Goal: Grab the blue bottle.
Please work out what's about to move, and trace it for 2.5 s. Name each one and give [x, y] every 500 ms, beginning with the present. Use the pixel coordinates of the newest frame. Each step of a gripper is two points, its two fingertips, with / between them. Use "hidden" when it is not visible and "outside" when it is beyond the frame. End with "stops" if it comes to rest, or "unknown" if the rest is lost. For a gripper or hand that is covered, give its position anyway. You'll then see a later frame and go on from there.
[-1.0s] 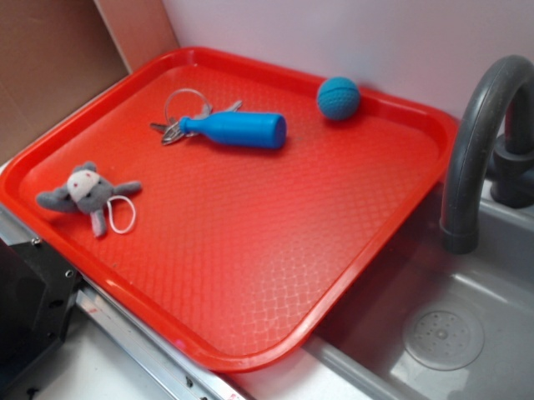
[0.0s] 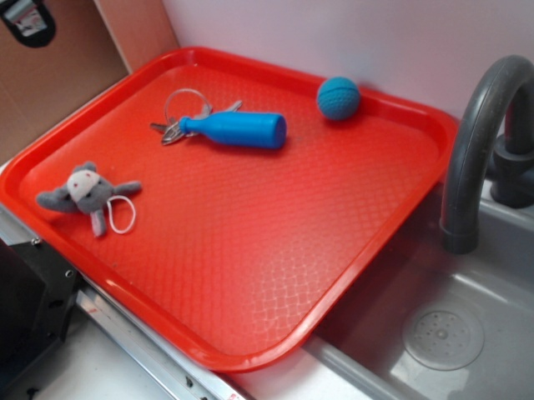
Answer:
black robot gripper: [38, 43]/[60, 0] [130, 73]/[151, 31] [184, 111]/[203, 69] [208, 143]/[226, 102] [223, 153]/[240, 111] [236, 162]/[250, 118]

